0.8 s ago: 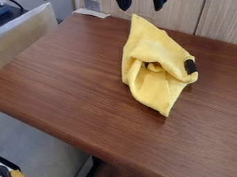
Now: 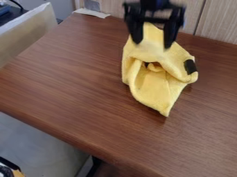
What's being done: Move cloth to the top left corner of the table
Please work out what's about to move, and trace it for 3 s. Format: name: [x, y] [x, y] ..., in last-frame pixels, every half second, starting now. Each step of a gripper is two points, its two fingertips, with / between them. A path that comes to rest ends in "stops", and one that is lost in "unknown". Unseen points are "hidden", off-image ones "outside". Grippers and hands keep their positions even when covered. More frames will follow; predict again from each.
yellow cloth: [156, 67] [149, 64] [142, 61] [135, 58] [112, 45] [93, 41] [87, 40]
black robot gripper: [137, 44]/[167, 48] [128, 48]/[155, 53] [118, 52]/[144, 58] [108, 57]/[132, 63] [87, 49]/[110, 53] [67, 46]/[91, 49] [60, 42]/[85, 44]

